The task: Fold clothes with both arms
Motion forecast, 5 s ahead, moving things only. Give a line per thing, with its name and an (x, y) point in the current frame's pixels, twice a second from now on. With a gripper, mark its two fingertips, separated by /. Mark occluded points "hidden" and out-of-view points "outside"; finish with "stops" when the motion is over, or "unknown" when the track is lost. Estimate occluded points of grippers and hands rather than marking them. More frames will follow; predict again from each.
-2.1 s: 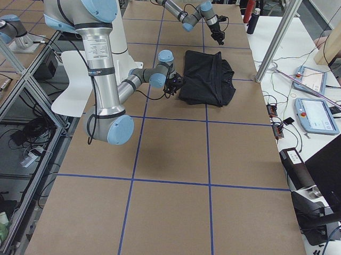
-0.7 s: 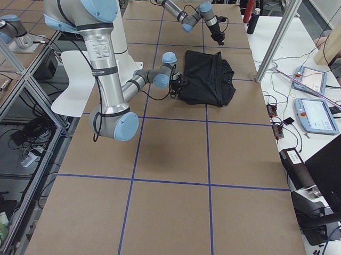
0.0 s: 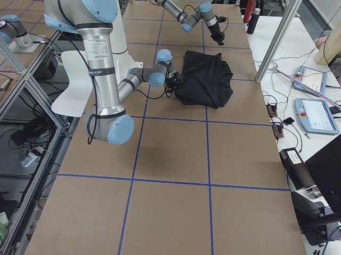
black garment: (205, 80) (191, 83) (181, 85) (173, 86) (172, 87) (172, 87) (172, 87) (172, 87) (172, 87) (172, 87) (180, 84)
robot's left gripper: (220, 45)/(222, 45) (220, 45)/(223, 45) (216, 43)/(218, 43) (205, 43)/(207, 43) (187, 49)/(190, 49) (181, 54)/(184, 55) (178, 55)/(181, 56) (174, 57)/(177, 58) (175, 58)/(177, 59) (176, 58)/(176, 58) (187, 53)/(187, 53)
robot's right gripper: (176, 94)/(175, 94) (155, 91)/(154, 91) (134, 89)/(134, 89) (130, 85)/(127, 87) (155, 75)/(146, 83) (179, 73)/(170, 83) (184, 77)/(175, 86) stops

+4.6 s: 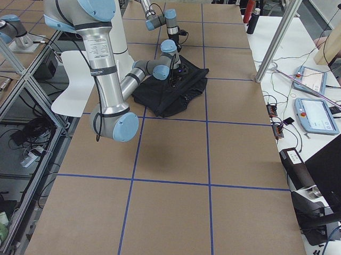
black garment: (172, 87) (181, 84) (190, 81) (198, 79) stops
robot's left gripper: (177, 58)/(177, 58) (188, 52)/(188, 52) (208, 51)/(208, 51) (224, 57)/(224, 57) (229, 58)/(229, 58) (220, 51)/(222, 52) (211, 42)/(214, 43) (207, 36)/(209, 38) stops
robot's right gripper: (185, 78)/(176, 87) (185, 78)/(176, 87) (186, 78)/(177, 87) (186, 77)/(177, 86) (186, 77)/(177, 86) (184, 73)/(176, 82) (172, 73)/(169, 82) (167, 76)/(168, 83) (165, 79)/(168, 82) (165, 81)/(168, 83) (165, 82)/(167, 84)

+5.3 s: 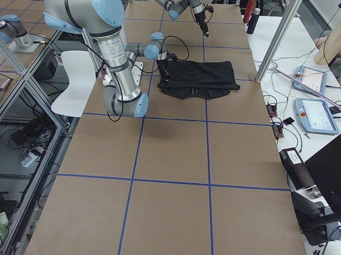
robot's right gripper: (165, 82)/(167, 84) (165, 83)/(166, 84) (167, 84)/(168, 84) (164, 90)/(164, 90) (162, 90)/(162, 90) (162, 84)/(164, 90) (170, 82)/(172, 89) (177, 85)/(179, 91) (182, 89)/(185, 95) (185, 92)/(189, 98) (184, 91)/(188, 98)

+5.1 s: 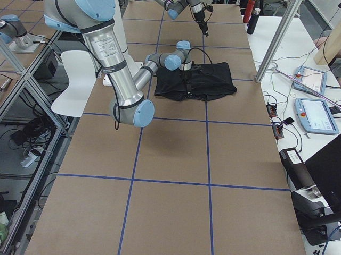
robot's right gripper: (185, 89)/(188, 96) (189, 83)/(191, 90) (197, 87)/(199, 94) (202, 90)/(205, 97) (192, 83)/(190, 91) (182, 79)/(175, 87) (177, 83)/(168, 89) (173, 87)/(164, 93) (170, 89)/(161, 95) (169, 91)/(161, 96) (168, 92)/(162, 96)

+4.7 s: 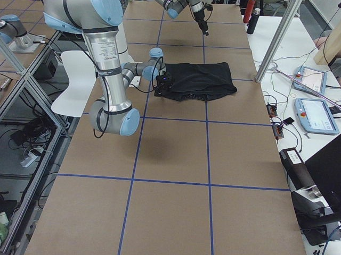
robot's left gripper: (205, 34)/(207, 36) (205, 34)/(207, 36) (205, 34)/(207, 36) (203, 34)/(206, 34) (190, 42)/(195, 41) (171, 53)/(175, 52) (165, 57)/(170, 57) (162, 60)/(166, 60) (157, 62)/(161, 62) stops

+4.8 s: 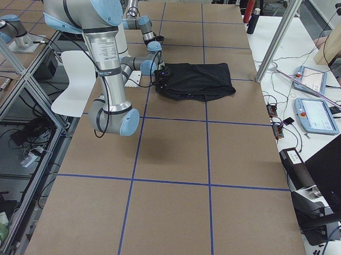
black garment: (194, 82) (194, 82) (194, 81) (193, 81) (189, 80) (184, 79) (187, 78) (190, 78) (193, 78) (198, 79) (201, 80)
robot's left gripper: (156, 63)/(159, 63) (156, 64)/(159, 64) (158, 64)/(158, 64) (158, 60)/(158, 60) (150, 55)/(150, 55) (147, 48)/(148, 48) (165, 42)/(165, 42) (180, 43)/(181, 43) (190, 47)/(190, 47) (200, 52)/(200, 52) (214, 55)/(214, 55)
robot's right gripper: (164, 89)/(163, 90) (164, 89)/(163, 90) (164, 89)/(163, 90) (164, 89)/(163, 89) (159, 85)/(159, 86) (155, 79)/(154, 80) (168, 74)/(167, 74) (184, 75)/(183, 75) (193, 77)/(193, 77) (201, 80)/(200, 80) (213, 85)/(212, 85)

